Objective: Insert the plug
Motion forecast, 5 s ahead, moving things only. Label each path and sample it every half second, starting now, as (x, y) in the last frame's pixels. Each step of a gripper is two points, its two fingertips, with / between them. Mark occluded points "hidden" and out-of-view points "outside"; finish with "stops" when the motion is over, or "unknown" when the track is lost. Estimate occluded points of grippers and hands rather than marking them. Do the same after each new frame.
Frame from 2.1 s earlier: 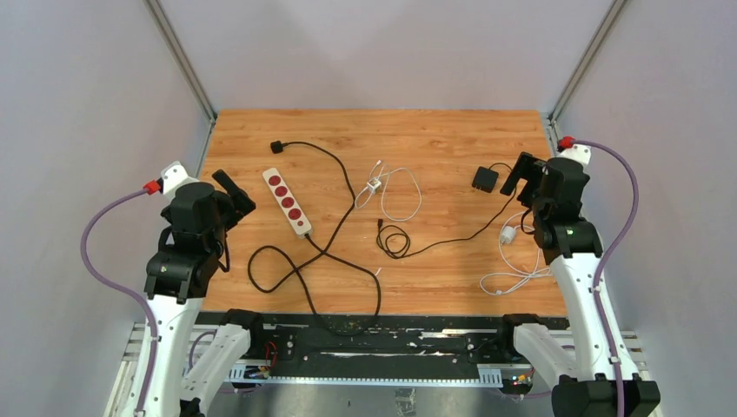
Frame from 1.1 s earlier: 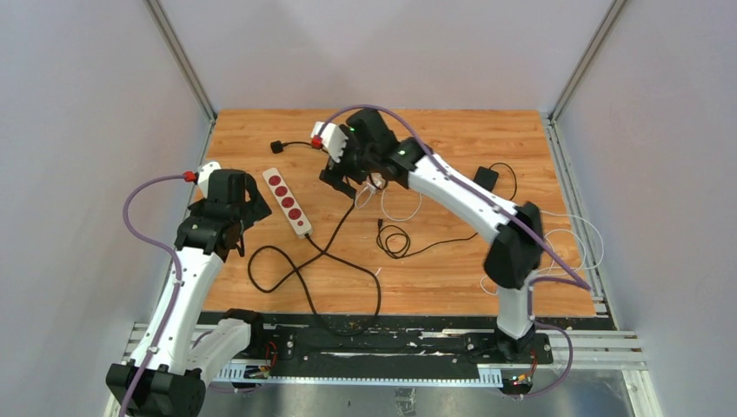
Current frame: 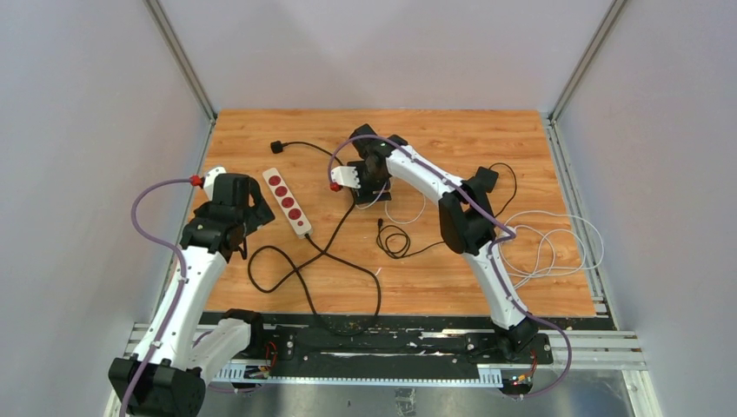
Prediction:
robot's left gripper: (231, 231)/(263, 212) (235, 231)/(267, 214) (238, 232)/(270, 215) (264, 217)/(294, 205) (325, 179)/(346, 190) (350, 186)/(363, 195) (357, 193)/(367, 200) (356, 196)/(369, 198) (352, 194)/(363, 189) (355, 191)/(364, 184) (353, 186)/(361, 181)
robot's right gripper: (378, 201)/(373, 179) (374, 196)/(370, 174) (376, 194)/(374, 181) (368, 201)/(367, 191) (365, 192)/(363, 183) (365, 197)/(362, 190) (367, 199)/(363, 192) (363, 203)/(360, 194) (358, 198)/(358, 187) (357, 198)/(356, 186) (355, 199)/(356, 181)

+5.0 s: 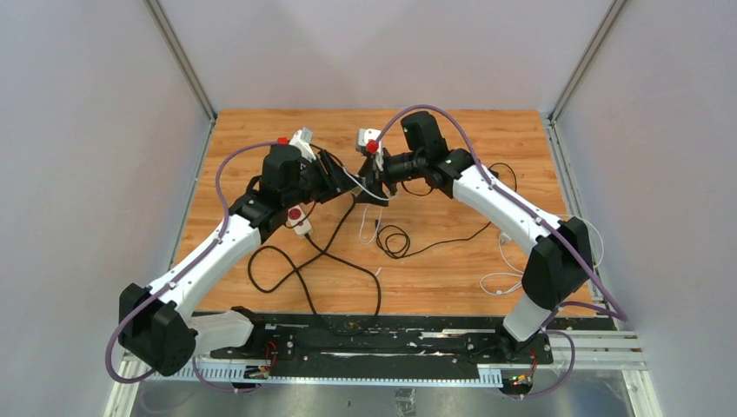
robot's left gripper: (351, 184)/(360, 179) (308, 154)/(318, 150) (271, 158)/(282, 153) (273, 169)/(283, 165) (273, 166)/(282, 170) (273, 166)/(280, 173) (277, 169)/(282, 176) (275, 168)/(281, 175) stops
robot's right gripper: (355, 202)/(356, 177) (373, 186)/(389, 158) (408, 174)/(436, 158) (412, 177)/(440, 163) (409, 188)/(436, 174) (409, 192)/(435, 179) (407, 188)/(434, 174) stops

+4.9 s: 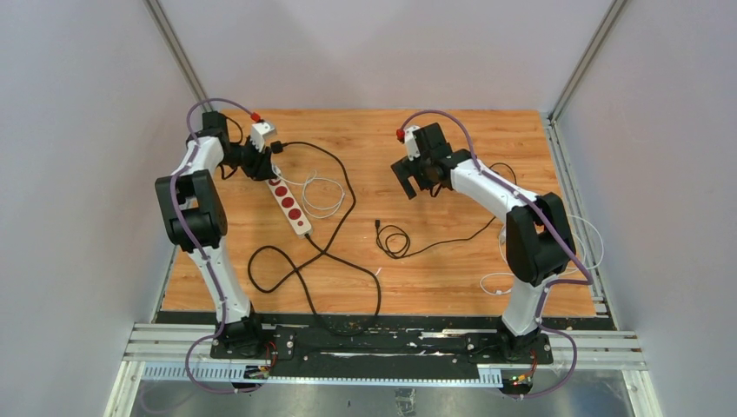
robot's right gripper: (409, 190)/(435, 174) (406, 186)/(432, 168) (407, 187)/(432, 169) (407, 185)/(432, 166) (413, 185)/(439, 166) (418, 183)/(443, 163) (417, 179)/(443, 158) (417, 178)/(443, 157) (420, 175)/(446, 154) (425, 179)/(450, 156) (426, 172)/(452, 150)

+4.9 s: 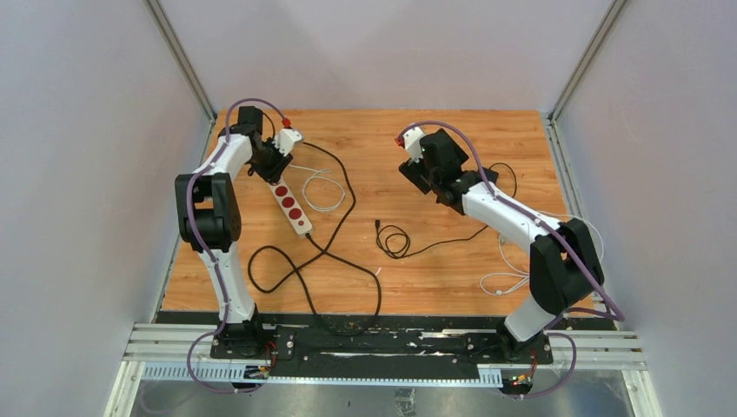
robot's left gripper: (272, 176)/(279, 183) (274, 176)/(280, 182) (275, 175)/(286, 187) (276, 177)/(293, 193) (270, 170)/(291, 186) (277, 177)/(286, 183) stops
robot's right gripper: (426, 174)/(451, 151) (430, 168)/(457, 146) (432, 169)/(459, 146) (432, 168)/(460, 145) (436, 167)/(466, 145) (437, 168)/(466, 145) (439, 169)/(468, 146) (439, 169)/(469, 146) (446, 176)/(475, 154) (447, 174)/(476, 152) (449, 171)/(479, 149)

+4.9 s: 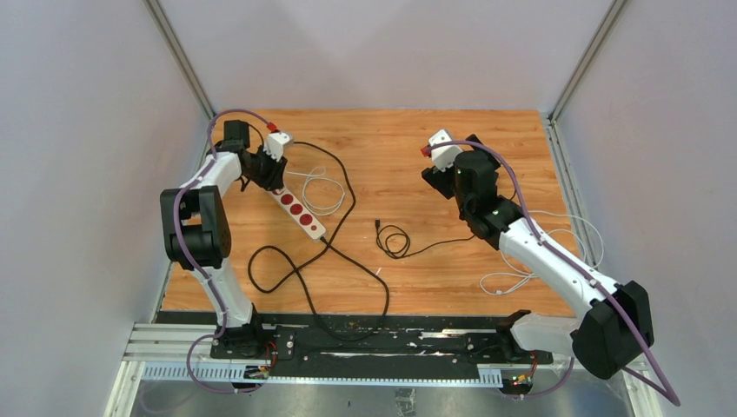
black power adapter: hidden hidden hidden (485, 179) (485, 179) (483, 179) (420, 184) (377, 199) (363, 201) (313, 209) (246, 223)
robot's left gripper: (276, 182)/(282, 187) (266, 194)/(287, 206) (250, 167)/(279, 177) (218, 165)/(251, 151) (228, 195)/(258, 179) (231, 198)/(261, 181) (288, 182)/(311, 174) (352, 195)/(372, 192) (361, 196)/(368, 195) (306, 197)/(316, 194) (229, 214)/(238, 207)
robot's right gripper: (449, 171)/(479, 150) (451, 170)/(482, 149) (453, 166)/(488, 146) (469, 160)/(507, 156) (478, 167)/(507, 176) (473, 179)/(495, 186) (427, 185)/(446, 177) (370, 217)/(375, 194) (359, 217)/(364, 192) (365, 204)/(384, 172) (426, 173)/(461, 160)

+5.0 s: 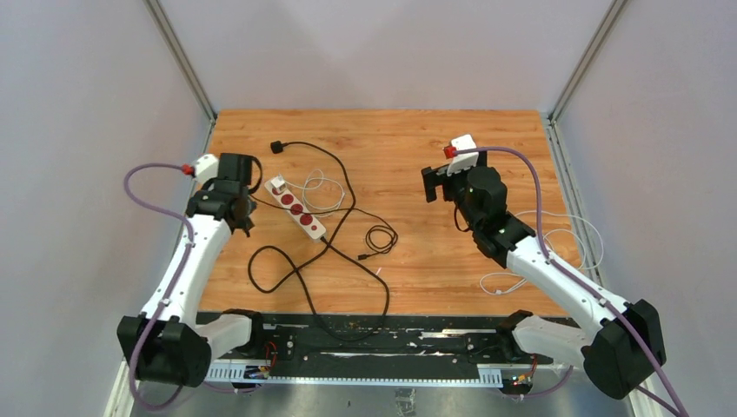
black power adapter: (245, 223) (239, 210) (264, 195) (282, 188) (284, 189) (287, 191) (290, 195) (294, 198) (295, 200) (297, 202) (300, 206)
robot's left gripper: (231, 214)/(240, 207) (200, 206)/(207, 196) (267, 192)/(273, 185) (272, 181)/(280, 175) (276, 184)/(284, 178) (280, 187)/(288, 181) (283, 193)/(291, 187) (283, 194)/(291, 188) (286, 193)/(293, 187) stops
robot's right gripper: (425, 173)/(460, 160) (436, 171)/(472, 160) (436, 174)/(471, 164) stops

